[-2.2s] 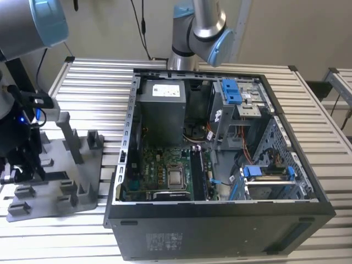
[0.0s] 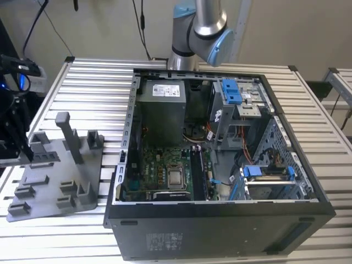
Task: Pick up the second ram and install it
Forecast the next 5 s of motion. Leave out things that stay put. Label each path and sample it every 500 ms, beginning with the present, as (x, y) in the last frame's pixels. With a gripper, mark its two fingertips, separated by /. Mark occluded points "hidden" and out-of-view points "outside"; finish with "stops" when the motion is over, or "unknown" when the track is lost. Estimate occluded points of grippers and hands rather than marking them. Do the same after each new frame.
RAM stick: (29, 159) (26, 154) (23, 151) (22, 150) (19, 146) (16, 141) (12, 136) (9, 131) (7, 127) stops
black gripper: (28, 160)/(29, 157) (25, 156)/(26, 152) (23, 152)/(24, 149) (22, 151)/(23, 148) (19, 147)/(20, 143) (15, 142)/(16, 138) (12, 136)/(13, 133) (8, 131)/(9, 128) (6, 128)/(7, 125) stops

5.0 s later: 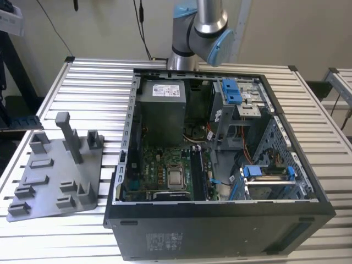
RAM stick: (6, 125) (3, 119) (1, 116) (1, 116) (1, 116) (4, 116) (7, 115) (12, 115) (17, 114) (23, 113) (28, 112)
black gripper: (5, 125)/(6, 122) (2, 120)/(3, 117) (1, 117)/(2, 113) (1, 117)/(2, 113) (1, 117)/(2, 113) (3, 116)/(4, 113) (6, 116)/(7, 113) (11, 115)/(12, 112) (17, 115)/(18, 111) (22, 114)/(23, 111) (28, 112)/(29, 109)

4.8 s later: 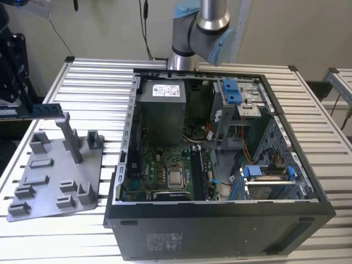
RAM stick: (26, 112) (31, 111) (36, 110) (40, 109) (45, 108) (50, 107) (55, 106) (60, 105) (64, 104) (68, 104) (72, 103)
black gripper: (25, 113)/(26, 109) (31, 112)/(32, 108) (36, 110)/(37, 107) (40, 109)/(41, 106) (45, 108)/(46, 105) (50, 108)/(51, 104) (55, 107)/(56, 103) (60, 106)/(61, 102) (64, 105)/(65, 102) (68, 104)/(69, 101) (72, 104)/(73, 100)

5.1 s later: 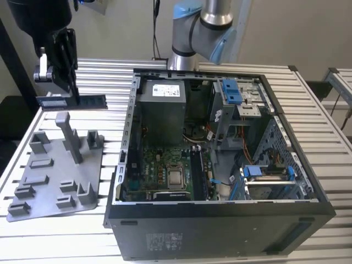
RAM stick: (73, 103) (77, 102) (81, 101) (85, 101) (91, 100) (97, 100) (102, 100) (107, 100) (111, 100) (116, 100) (121, 99)
black gripper: (73, 103)/(74, 100) (77, 103)/(78, 100) (81, 102)/(82, 99) (85, 102)/(86, 98) (91, 101)/(92, 98) (97, 101)/(98, 98) (102, 101)/(103, 98) (107, 101)/(108, 97) (112, 100)/(113, 97) (116, 100)/(117, 97) (121, 100)/(122, 97)

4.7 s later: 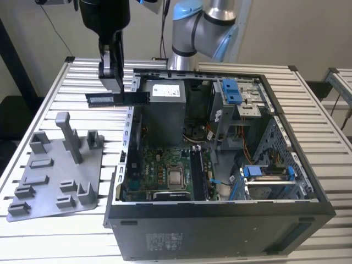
RAM stick: (118, 100) (123, 99) (128, 99) (133, 99) (137, 98) (142, 98) (146, 98) (151, 98) (155, 97) (158, 97) (164, 96)
black gripper: (118, 100)/(119, 97) (123, 100)/(124, 96) (128, 99)/(129, 96) (133, 99)/(134, 96) (138, 99)/(138, 95) (143, 99)/(143, 95) (147, 98)/(148, 95) (152, 98)/(152, 95) (157, 98)/(157, 94) (161, 97)/(161, 94) (166, 97)/(166, 94)

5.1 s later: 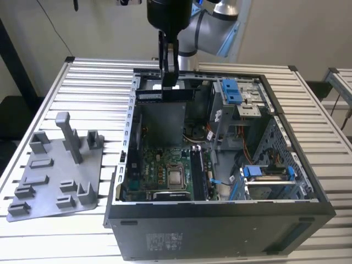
RAM stick: (165, 96) (173, 96) (183, 96) (192, 96) (201, 97) (210, 97) (214, 97) stops
black gripper: (167, 97)/(167, 94) (176, 96)/(176, 93) (185, 97)/(185, 93) (195, 97)/(195, 94) (205, 97)/(204, 94) (214, 97)/(213, 94) (217, 97)/(217, 94) stops

